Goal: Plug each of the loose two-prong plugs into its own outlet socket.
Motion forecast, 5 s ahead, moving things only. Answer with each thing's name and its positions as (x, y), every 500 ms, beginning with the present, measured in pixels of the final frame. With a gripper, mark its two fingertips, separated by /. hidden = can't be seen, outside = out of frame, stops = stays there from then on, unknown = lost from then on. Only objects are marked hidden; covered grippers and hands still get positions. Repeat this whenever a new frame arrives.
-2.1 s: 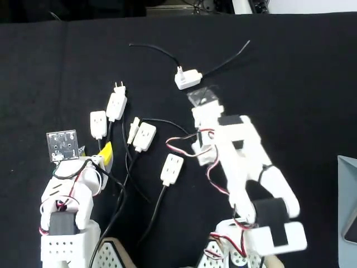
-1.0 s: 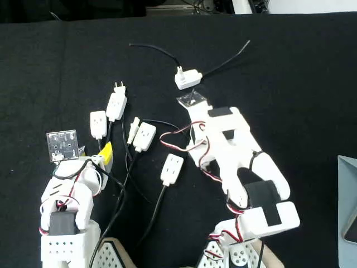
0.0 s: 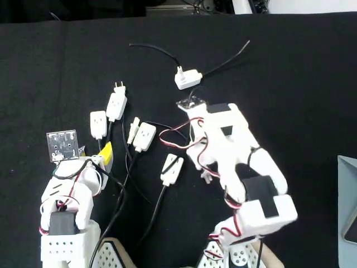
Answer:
white two-prong plug with black cord: hidden hidden hidden hidden hidden hidden (141, 143) hidden hidden (146, 154) (156, 138)
white two-prong plug with black cord: (205, 174) (206, 174) (207, 174) (207, 174) (206, 167) (204, 145) (203, 124) (202, 119) stops
left gripper: (84, 147)/(110, 142) (84, 147)/(110, 142) (84, 147)/(110, 142) (84, 147)/(110, 142) (84, 146)/(110, 141) (82, 139)/(108, 134) (81, 133)/(107, 128) (91, 131)/(117, 135) (105, 131)/(130, 145) (90, 128)/(118, 133) (80, 138)/(109, 138)
right gripper: (197, 161)/(206, 157) (197, 161)/(206, 157) (197, 161)/(206, 157) (197, 161)/(206, 157) (190, 157)/(200, 153) (167, 153)/(175, 148) (143, 149)/(151, 143) (134, 153)/(142, 146) (129, 159)/(137, 151) (139, 157)/(147, 150) (151, 142)/(160, 136)

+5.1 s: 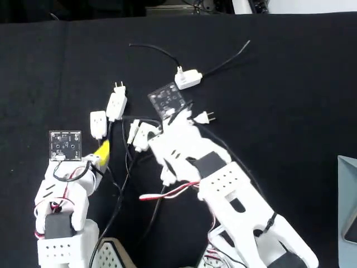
white outlet socket with black cord: (98, 125) (98, 125) (98, 125) (98, 125) (98, 124) (91, 124) (83, 127) (76, 131) (72, 132) (73, 127) (78, 139)
white outlet socket with black cord: (116, 107) (116, 107) (116, 107) (116, 107) (117, 106) (114, 105) (110, 105) (110, 105) (111, 106) (111, 107) (114, 114)
white two-prong plug with black cord: (158, 134) (162, 135) (167, 135) stops
left gripper: (79, 141)/(108, 140) (80, 134)/(107, 133) (81, 126)/(107, 126) (87, 121)/(111, 119) (92, 118)/(115, 116) (82, 116)/(102, 114) (70, 118)/(86, 115) (65, 122)/(82, 117) (61, 125)/(78, 119) (62, 127)/(80, 124) (69, 135)/(86, 134)
right gripper: (153, 138)/(162, 133) (158, 139)/(167, 133) (162, 139)/(172, 134) stops

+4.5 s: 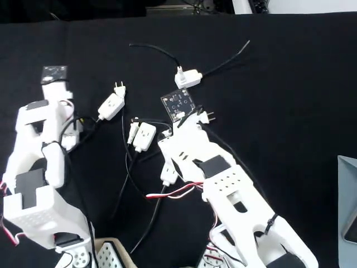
white outlet socket with black cord: (73, 127) (78, 139) (83, 150) (88, 162) (81, 159) (78, 157) (77, 156) (76, 156) (65, 140) hidden hidden
white outlet socket with black cord: (111, 107) (114, 114) (117, 122) (120, 129) (120, 129) (119, 129) (119, 129) (119, 129) (118, 128) (116, 128) (115, 127)
left gripper: (62, 127)/(80, 124) (69, 135)/(86, 134) (75, 144)/(93, 143) (82, 152)/(99, 153) (74, 149)/(90, 155) (70, 149)/(86, 153) (68, 149)/(84, 150) (68, 151)/(85, 150) (57, 135)/(74, 135) (40, 112)/(56, 114) (43, 106)/(58, 111)

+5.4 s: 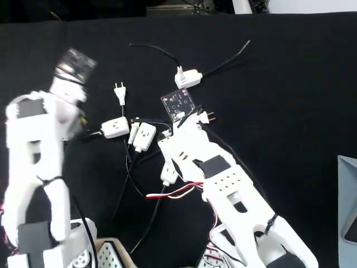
white outlet socket with black cord: hidden (112, 163) (110, 163) (109, 164) (107, 165) (106, 165) (104, 165) (105, 165) (105, 165) (109, 155) (116, 139)
white two-prong plug with black cord: (167, 136) (169, 135) (161, 139) (144, 146) (128, 152) (115, 155) (113, 154) (113, 152) (113, 151) (119, 141) (129, 126)
left gripper: (67, 118)/(83, 124) (95, 147)/(110, 155) (93, 159)/(110, 165) (71, 161)/(91, 162) (50, 162)/(71, 160) (44, 163)/(63, 161) stops
right gripper: (162, 140)/(172, 135) (165, 139)/(174, 134) (156, 143)/(165, 138) (141, 150)/(149, 144) (125, 157)/(132, 149) (112, 159)/(120, 151) (109, 158)/(117, 150) (109, 157)/(117, 149) (109, 156)/(117, 148) (116, 146)/(124, 139) (126, 131)/(135, 124)

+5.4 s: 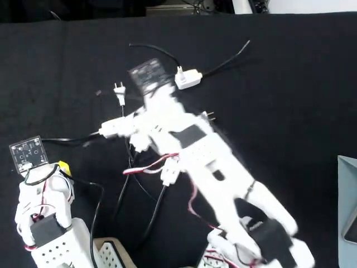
white outlet socket with black cord: (122, 126) (182, 89) (205, 84) (210, 86) (211, 87) hidden hidden hidden (211, 87) stops
white two-prong plug with black cord: (138, 114) (197, 83) hidden hidden hidden hidden hidden hidden (221, 79) (221, 79) hidden
white two-prong plug with black cord: (201, 118) (201, 118) (201, 118) (201, 118) (201, 118) (200, 119) (198, 138) (200, 146) (200, 148) (200, 145) (200, 138)
right gripper: (135, 119)/(143, 112) (193, 86)/(203, 82) (213, 81)/(224, 78) (212, 86)/(227, 80) (206, 102)/(226, 91) (201, 121)/(219, 108) (202, 142)/(219, 130) (202, 149)/(216, 140) (201, 151)/(212, 144) (200, 148)/(209, 142) (200, 142)/(208, 136)

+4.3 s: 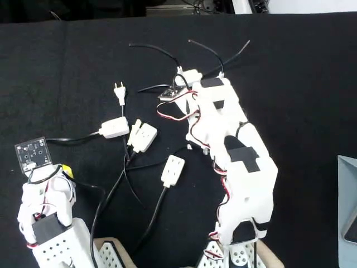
white two-prong plug with black cord: (200, 147) (200, 141) (200, 136) hidden hidden hidden hidden hidden hidden hidden (195, 161)
right gripper: (201, 151)/(210, 144) (200, 145)/(209, 138) (199, 140)/(208, 134) (198, 140)/(208, 136) (193, 144)/(203, 139) (190, 148)/(200, 143) (185, 150)/(194, 145) (183, 150)/(192, 144) (183, 150)/(192, 144) (185, 155)/(194, 149) (187, 160)/(196, 154)

